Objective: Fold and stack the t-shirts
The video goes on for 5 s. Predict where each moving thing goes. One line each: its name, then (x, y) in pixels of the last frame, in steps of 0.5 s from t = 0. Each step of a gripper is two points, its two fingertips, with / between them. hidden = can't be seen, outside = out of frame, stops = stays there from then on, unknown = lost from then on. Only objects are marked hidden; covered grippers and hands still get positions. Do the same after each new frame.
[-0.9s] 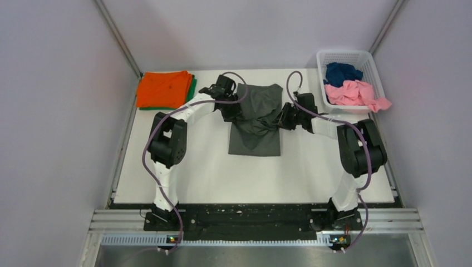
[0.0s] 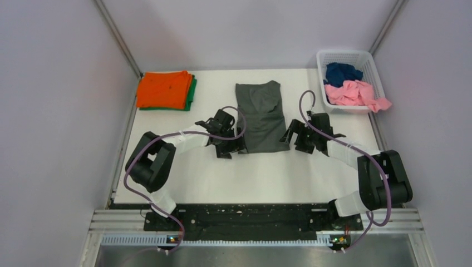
dark grey t-shirt: (262, 118) (262, 118) (262, 118) (261, 133) (260, 143) (260, 141) (260, 137) (260, 134) stops
robot's left gripper: (231, 157)/(247, 152) (244, 151)/(245, 150) (245, 150)/(245, 150) (239, 160)/(239, 160) (234, 174)/(234, 174) (234, 140)/(234, 140) (236, 121)/(236, 121) (239, 117)/(240, 117) (232, 111)/(249, 104) (247, 122)/(263, 117) (243, 112)/(258, 105)
robot's right gripper: (280, 141)/(295, 147) (283, 143)/(292, 147) (284, 146)/(288, 148) (284, 165)/(284, 165) (287, 176)/(287, 176) (289, 145)/(289, 145) (288, 123)/(288, 123) (286, 119)/(286, 119) (281, 104)/(295, 111) (274, 113)/(286, 120) (269, 107)/(280, 115)

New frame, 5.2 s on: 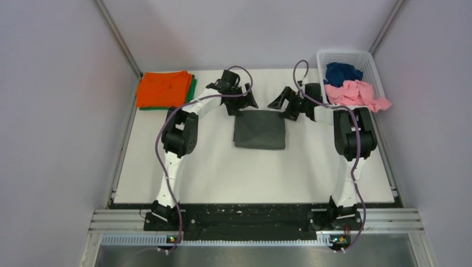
dark grey t-shirt: (260, 130) (260, 130) (257, 128) (246, 121) (234, 114) (213, 100) (186, 87) (178, 84) (169, 85) stops
robot's left gripper: (242, 114)/(257, 107) (230, 115)/(248, 108) (229, 129)/(246, 123) (247, 132)/(248, 132) (230, 115)/(230, 115) (194, 90)/(194, 90) (176, 73)/(176, 73) (162, 69)/(162, 69) (148, 82)/(153, 82) (146, 86)/(165, 80) (203, 119)/(222, 115)
robot's right gripper: (268, 107)/(279, 115) (279, 98)/(294, 106) (299, 128)/(316, 136) (304, 132)/(323, 140) (307, 133)/(326, 141) (308, 132)/(328, 141) (306, 131)/(325, 139) (304, 130)/(323, 137) (304, 130)/(322, 137) (304, 131)/(323, 139) (305, 134)/(324, 140)

